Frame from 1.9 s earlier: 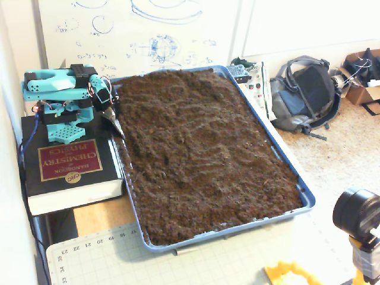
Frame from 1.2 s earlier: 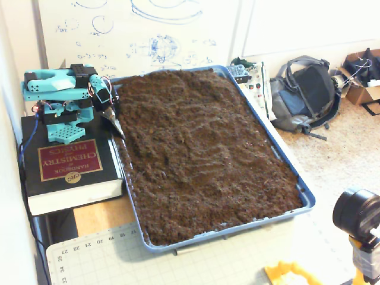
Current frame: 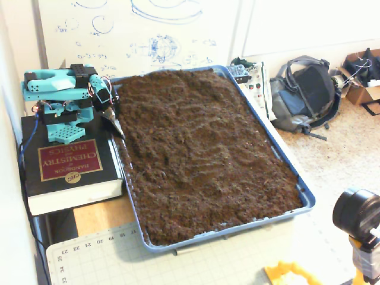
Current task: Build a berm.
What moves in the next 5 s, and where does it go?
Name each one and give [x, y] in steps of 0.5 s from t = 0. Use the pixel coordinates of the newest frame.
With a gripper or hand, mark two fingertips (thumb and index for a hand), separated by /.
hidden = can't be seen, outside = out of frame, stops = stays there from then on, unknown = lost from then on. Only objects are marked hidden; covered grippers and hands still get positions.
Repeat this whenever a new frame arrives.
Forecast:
metal scoop blade: [114, 122] [114, 122] [114, 120] [123, 119] [132, 117] [137, 117] [139, 117] [141, 117] [150, 113] [166, 105] [160, 103]
teal robot arm gripper: [111, 119]/[117, 116] [111, 119]/[117, 116] [112, 116]/[119, 113] [122, 115]/[129, 112] [132, 113]/[139, 110] [137, 112]/[144, 109] [139, 113]/[147, 109] [141, 113]/[149, 109] [150, 108]/[157, 105] [163, 100]/[171, 97] [157, 98]/[165, 95]

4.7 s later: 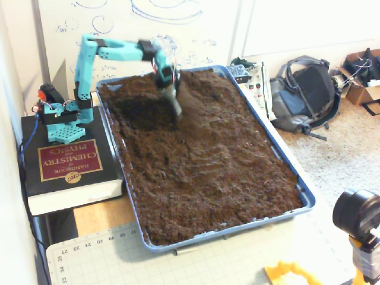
metal scoop blade: [172, 102] [152, 104] [132, 106] [130, 107] [134, 108] [147, 100] [152, 94] [139, 107] [128, 132] [136, 138] [143, 138]
teal robot arm gripper: [169, 97]/[176, 94] [150, 99]/[157, 96] [131, 101]/[139, 98] [129, 102]/[137, 99] [134, 103]/[142, 99] [146, 94]/[153, 91] [149, 89]/[155, 86] [136, 102]/[142, 99] [126, 126]/[134, 122] [135, 132]/[143, 129] [143, 132]/[151, 129]

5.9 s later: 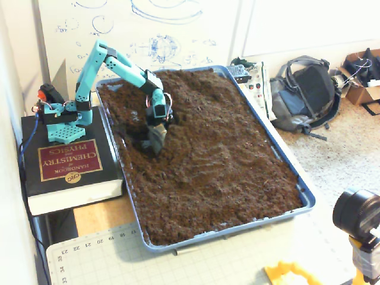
metal scoop blade: [157, 138] [179, 114] [177, 98] [166, 101] [159, 111] [156, 115] [166, 101] [172, 80] [183, 64] [217, 75] [227, 101]
teal robot arm gripper: [158, 132]/[166, 128] [177, 109]/[184, 104] [174, 93]/[181, 89] [164, 95]/[171, 91] [158, 106]/[165, 102] [155, 109]/[163, 105] [164, 96]/[171, 92] [168, 77]/[175, 72] [178, 62]/[187, 56] [210, 74]/[220, 69] [221, 100]/[229, 96]
human hand: outside outside outside outside outside outside outside outside outside [277, 129]/[260, 114] [259, 127]/[230, 105]

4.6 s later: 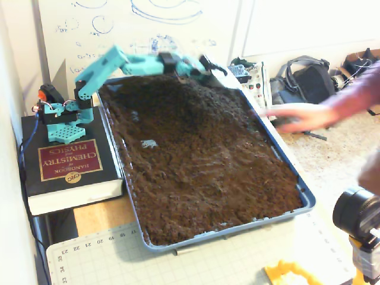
metal scoop blade: [224, 78] [228, 106] [230, 123] [224, 121] [200, 117] [182, 114] [155, 102] [133, 110] [134, 116] [140, 120] [142, 121]
teal robot arm gripper: [217, 78]/[227, 74] [222, 106]/[230, 102] [224, 122]/[231, 119] [217, 121]/[224, 118] [195, 117]/[203, 114] [179, 112]/[187, 109] [152, 97]/[158, 94] [133, 104]/[140, 101] [134, 110]/[142, 106] [140, 114]/[148, 110] [142, 115]/[150, 112]
human hand: [277, 129]/[260, 114] [255, 126]/[223, 103] [230, 116]/[191, 94] [195, 104]/[162, 96] [143, 113]/[129, 112] [170, 87]/[143, 94] [215, 95]/[185, 87] [186, 134]/[158, 122] [236, 144]/[214, 135] [310, 145]/[293, 141] outside

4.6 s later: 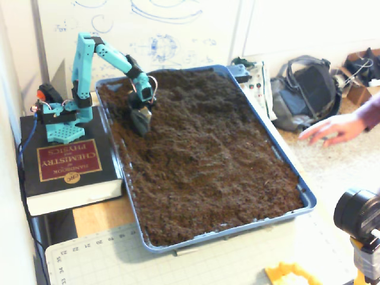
metal scoop blade: [141, 121] [143, 121] [144, 121] [146, 120] [162, 107] [186, 88] [209, 78] [217, 100] [213, 105] [191, 109] [191, 104]
teal robot arm gripper: [141, 115]/[149, 111] [143, 115]/[151, 112] [144, 116]/[152, 112] [146, 114]/[155, 111] [160, 103]/[168, 100] [182, 85]/[188, 83] [203, 76]/[210, 72] [212, 100]/[219, 96] [207, 104]/[214, 100] [187, 107]/[193, 104] [187, 101]/[193, 99]

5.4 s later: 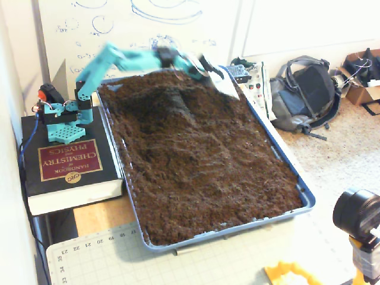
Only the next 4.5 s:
metal scoop blade: [224, 84] [225, 126] [221, 126] [192, 122] [206, 114] [233, 116] [227, 142] [213, 139] [189, 133] [208, 99]
teal robot arm gripper: [217, 81]/[223, 77] [220, 125]/[227, 122] [215, 125]/[222, 122] [189, 119]/[195, 118] [200, 110]/[206, 106] [226, 114]/[233, 111] [222, 140]/[229, 138] [209, 137]/[216, 135] [186, 130]/[193, 130] [203, 97]/[209, 94]

